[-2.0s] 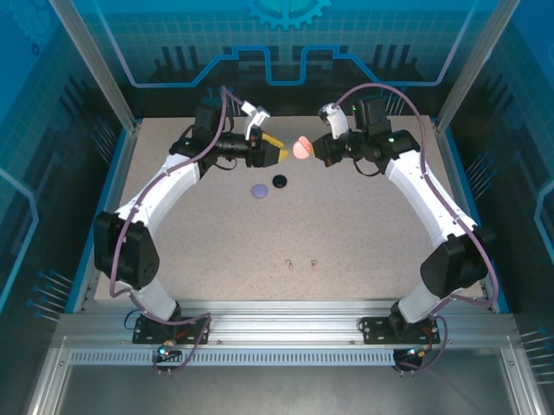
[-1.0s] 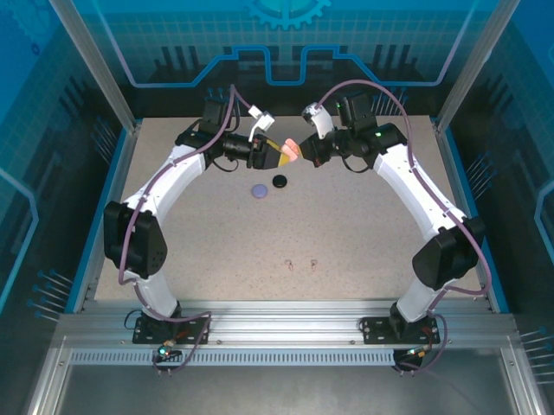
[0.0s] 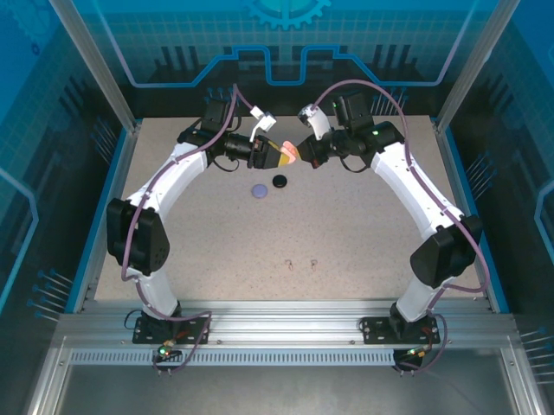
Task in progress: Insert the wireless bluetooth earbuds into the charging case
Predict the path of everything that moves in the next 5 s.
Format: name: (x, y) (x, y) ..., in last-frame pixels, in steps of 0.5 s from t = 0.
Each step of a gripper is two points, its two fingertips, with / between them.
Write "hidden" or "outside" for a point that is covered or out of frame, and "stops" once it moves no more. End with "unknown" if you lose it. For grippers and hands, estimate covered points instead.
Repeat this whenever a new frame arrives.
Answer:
pink charging case: (289, 152) (289, 152) (282, 152) (275, 153) (267, 153) (255, 168) (247, 165) stops
robot's left gripper: (287, 158)/(288, 161) (287, 158)/(288, 160) (284, 168)/(285, 170) (272, 160)/(274, 163) (268, 157)/(271, 161) (256, 173)/(260, 176) (247, 170)/(252, 173) stops
robot's right gripper: (297, 152)/(297, 152) (296, 152)/(299, 150) (305, 152)/(318, 146) (307, 219)/(321, 214) (291, 239)/(308, 234) (289, 243)/(307, 237) (282, 257)/(299, 250) (283, 263)/(298, 257) stops

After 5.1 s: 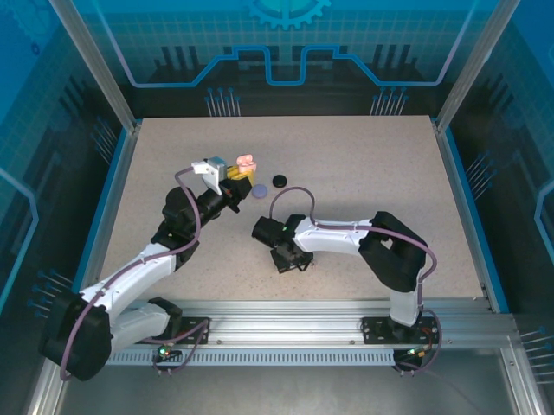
pink charging case: (247, 164) (247, 164) (247, 164) (247, 164) (248, 165) (254, 167) (263, 169) (269, 168) (272, 164) stops
robot's left gripper: (247, 169)/(252, 172) (247, 169)/(252, 172) (247, 169)/(252, 172) (247, 169)/(252, 172) (249, 170)/(253, 173) (254, 172)/(258, 175) (264, 171)/(268, 175) (272, 174)/(275, 179) (274, 165)/(279, 170) stops
robot's right gripper: (286, 266)/(299, 261) (285, 266)/(296, 262) (285, 266)/(294, 263) (286, 265)/(291, 264) (287, 255)/(291, 254) (292, 200)/(297, 199) (285, 157)/(290, 157) (280, 154)/(284, 153) (275, 157)/(279, 155) stops

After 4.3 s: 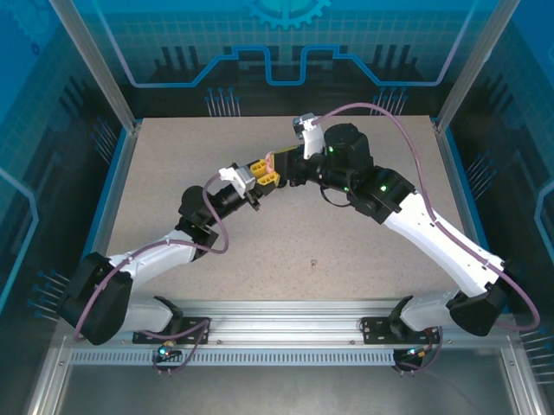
robot's right gripper: (273, 157)/(277, 155) (274, 159)/(278, 157) (273, 160)/(276, 159) (270, 163)/(274, 161) (270, 160)/(290, 153) (297, 161)/(318, 157) (307, 201)/(328, 200) (310, 229)/(330, 228) (305, 255)/(322, 253) (309, 265)/(322, 263) (309, 264)/(320, 263)

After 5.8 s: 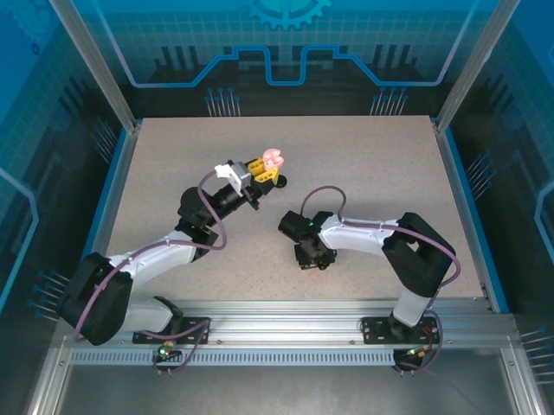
pink earbud: (313, 264) (313, 264) hidden hidden hidden hidden hidden hidden hidden (286, 159) (288, 162)
robot's right gripper: (309, 264)/(318, 263) (310, 264)/(315, 264) (314, 242)/(319, 242) (316, 156)/(322, 156) (300, 142)/(305, 143) (285, 147)/(290, 148) (281, 149)/(286, 149) (280, 152)/(285, 151) (280, 150)/(298, 150) (284, 118)/(301, 119) (268, 133)/(274, 133)

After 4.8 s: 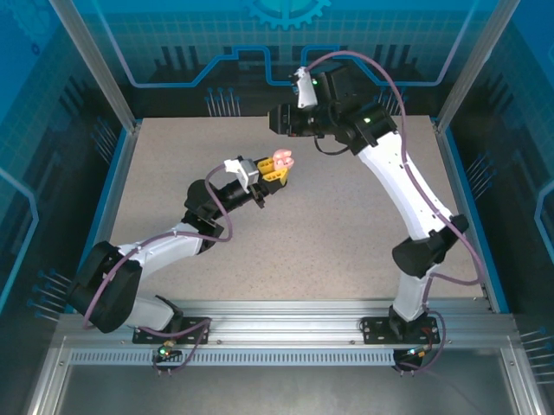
pink charging case: (283, 160) (284, 162) (288, 167) (285, 188) (283, 214) (284, 220) stops
robot's left gripper: (283, 164)/(287, 170) (284, 166)/(288, 171) (288, 169)/(291, 174) (285, 189)/(288, 192) (281, 221)/(285, 222) (284, 222)/(288, 223) (281, 224)/(287, 225) (273, 218)/(283, 220) (246, 182)/(266, 189) (201, 169)/(233, 181) (185, 190)/(215, 196)
robot's right gripper: (270, 122)/(281, 122) (267, 144)/(272, 144) (298, 157)/(303, 157) (325, 178)/(334, 179) (329, 180)/(340, 182) (331, 179)/(343, 181) (330, 178)/(346, 181) (330, 178)/(349, 181) (345, 168)/(377, 174) (375, 173)/(409, 177) (370, 197)/(401, 197)

